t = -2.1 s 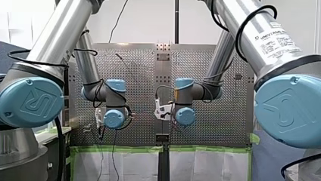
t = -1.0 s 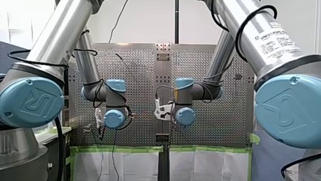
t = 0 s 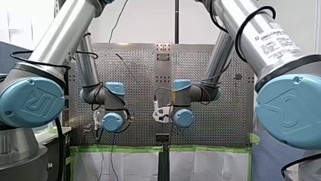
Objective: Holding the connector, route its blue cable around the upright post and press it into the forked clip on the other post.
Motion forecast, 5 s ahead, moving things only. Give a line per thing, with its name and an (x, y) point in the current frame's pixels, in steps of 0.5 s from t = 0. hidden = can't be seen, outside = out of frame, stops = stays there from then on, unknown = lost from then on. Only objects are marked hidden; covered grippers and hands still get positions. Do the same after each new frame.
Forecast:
blue cable with connector: (115, 139) (118, 136) (121, 134) (124, 131) (120, 127) (117, 122) (114, 118) (112, 113) (112, 111) stops
robot's left gripper: (125, 114) (125, 115) (129, 108) (132, 95) (129, 80) (121, 71) (117, 62) (111, 54) (108, 46) (104, 41) (101, 44)
robot's right gripper: (171, 109) (169, 111) (169, 103) (172, 90) (176, 80) (176, 61) (175, 59) (173, 51) (172, 48) (169, 48) (168, 37)

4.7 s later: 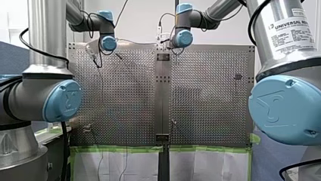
blue cable with connector: (110, 109) (110, 111) (109, 114) (109, 116) (110, 115) (117, 113) (122, 113) (124, 112) (126, 111) (127, 109) (129, 110)
robot's left gripper: (103, 42) (100, 46) (105, 57) (106, 65) (107, 65) (110, 64) (112, 71) stops
robot's right gripper: (169, 43) (167, 33) (167, 38) (166, 50) (166, 68) (168, 79) (175, 85) (181, 92) (196, 98) (203, 109) (202, 130)

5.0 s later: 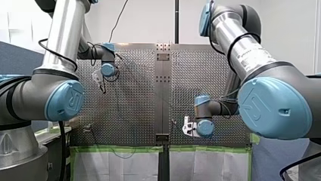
blue cable with connector: (129, 110) (131, 111) (132, 111) (133, 111) (135, 111) (136, 111) (135, 110) (134, 110) stops
robot's right gripper: (202, 130) (207, 147) (208, 154) (208, 161) (210, 173) outside (211, 176) (213, 164) (214, 153) (212, 135) (210, 131)

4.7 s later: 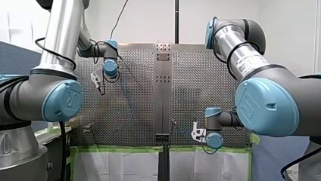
robot's left gripper: (112, 75) (108, 74) (102, 69) (97, 47) (103, 29) (113, 44) (114, 44) (113, 46) (110, 47) (108, 47) (110, 45)

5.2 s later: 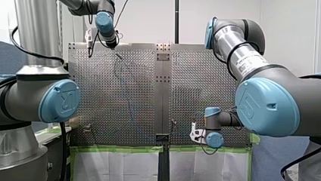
robot's left gripper: (112, 45) (118, 51) (126, 56) (125, 58) (122, 68) (120, 72) (122, 67) (120, 66) (120, 65) (121, 69) (120, 74)

